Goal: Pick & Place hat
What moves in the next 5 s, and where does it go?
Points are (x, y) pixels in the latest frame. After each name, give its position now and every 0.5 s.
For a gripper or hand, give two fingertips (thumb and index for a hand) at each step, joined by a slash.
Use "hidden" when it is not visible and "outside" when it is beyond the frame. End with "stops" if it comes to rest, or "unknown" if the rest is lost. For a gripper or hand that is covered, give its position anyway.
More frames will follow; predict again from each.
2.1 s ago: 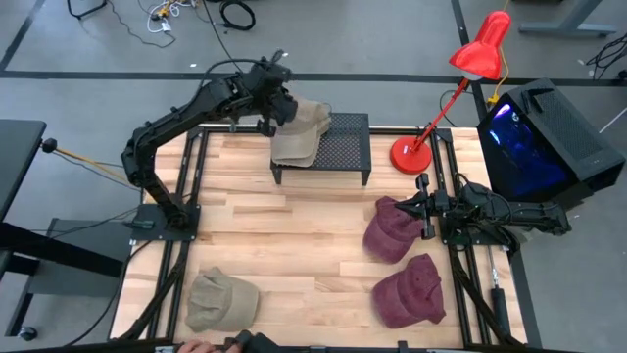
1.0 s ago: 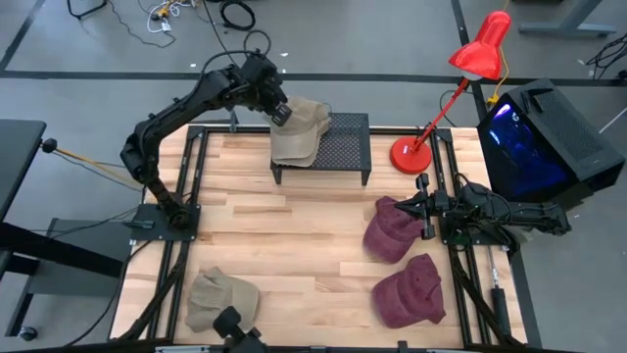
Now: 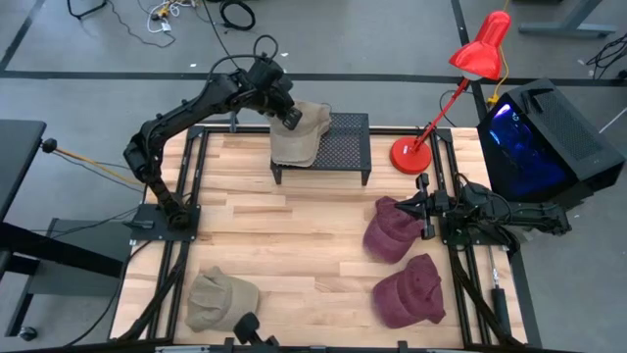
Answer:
robot's left gripper: (296, 110)/(296, 110) (304, 113)/(304, 113) (303, 132)/(304, 135) (300, 176)/(300, 186) (284, 222)/(280, 235) (267, 240)/(262, 255) (234, 270)/(231, 285) (233, 284)/(228, 300) (216, 287)/(211, 302) (215, 301)/(210, 317) (215, 295)/(210, 311)

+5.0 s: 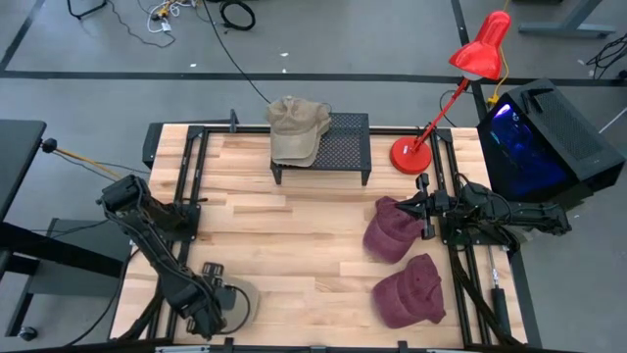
tan baseball cap: (221, 300) (221, 300) (221, 301) (221, 303) (220, 305) (239, 299) (268, 267) (284, 224) (291, 168) (290, 127) (289, 111)
robot's left gripper: (215, 295)/(210, 311) (217, 298)/(213, 312) (216, 305)/(215, 307) (215, 316)/(215, 316) (216, 310)/(216, 310) (232, 294)/(232, 294) (257, 261)/(257, 261) (274, 219)/(274, 219) (278, 162)/(278, 162) (277, 115)/(277, 115) (282, 96)/(282, 96)

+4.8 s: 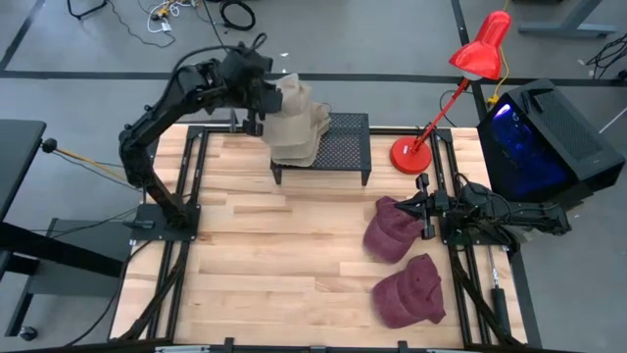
human hand: outside (224, 351)/(237, 344) (229, 351)/(243, 342) (235, 351)/(249, 344) (237, 351)/(251, 344) (238, 351)/(251, 340) (240, 351)/(253, 334) (242, 351)/(255, 329) (242, 351)/(257, 328) (239, 351)/(251, 329) (236, 351)/(248, 343)
robot's left gripper: (279, 99)/(279, 99) (285, 98)/(285, 98) (291, 102)/(291, 103) (294, 107)/(294, 107) (295, 107)/(295, 107) (290, 108)/(290, 108) (293, 112)/(292, 112) (294, 110)/(292, 113) (296, 103)/(292, 114) (296, 93)/(293, 105) (297, 97)/(296, 109)

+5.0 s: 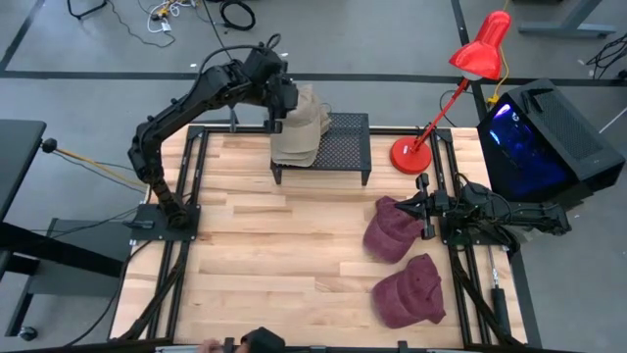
robot's left gripper: (297, 97)/(296, 109) (300, 120)/(300, 126) (309, 149)/(309, 150) (320, 174)/(320, 174) (341, 196)/(341, 196) (324, 214)/(323, 214) (287, 215)/(287, 216) (266, 216)/(265, 217) (255, 216)/(255, 217) (252, 217)/(252, 217) (250, 218)/(250, 218)

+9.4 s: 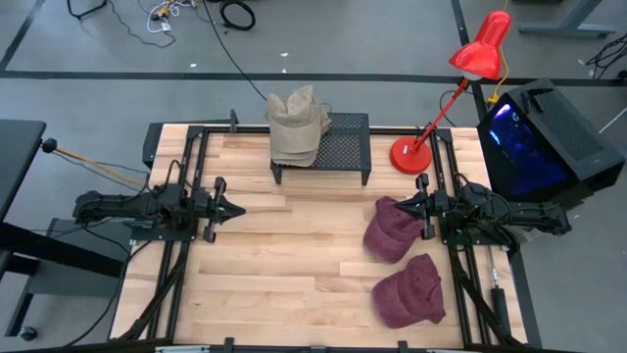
robot's right gripper: (395, 206)/(395, 205) (395, 206)/(395, 205) (406, 204)/(405, 203) (432, 187)/(431, 186) (427, 172)/(427, 171) (411, 158)/(410, 157) (387, 172)/(387, 171) (388, 203)/(388, 202) (390, 215)/(389, 214) (393, 224)/(390, 214) (393, 226)/(389, 215)

